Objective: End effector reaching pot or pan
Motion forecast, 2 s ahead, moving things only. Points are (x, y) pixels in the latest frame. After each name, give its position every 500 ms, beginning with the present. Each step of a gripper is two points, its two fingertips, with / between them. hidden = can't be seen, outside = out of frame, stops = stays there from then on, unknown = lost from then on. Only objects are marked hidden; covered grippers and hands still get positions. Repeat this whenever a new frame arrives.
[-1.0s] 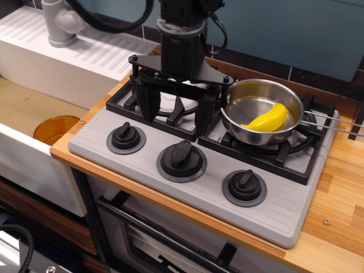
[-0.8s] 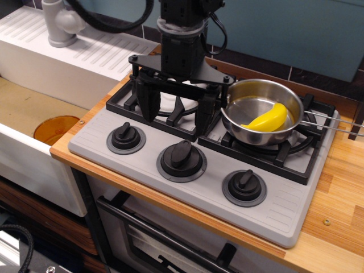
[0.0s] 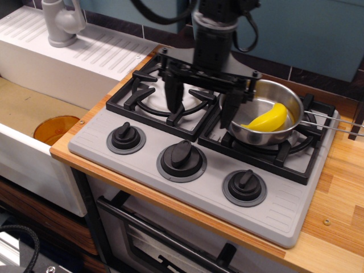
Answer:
black robot gripper: (173, 112)/(224, 127) (179, 107)/(228, 121) (185, 100)/(234, 111) (193, 103)/(238, 112) (196, 102)/(239, 111)

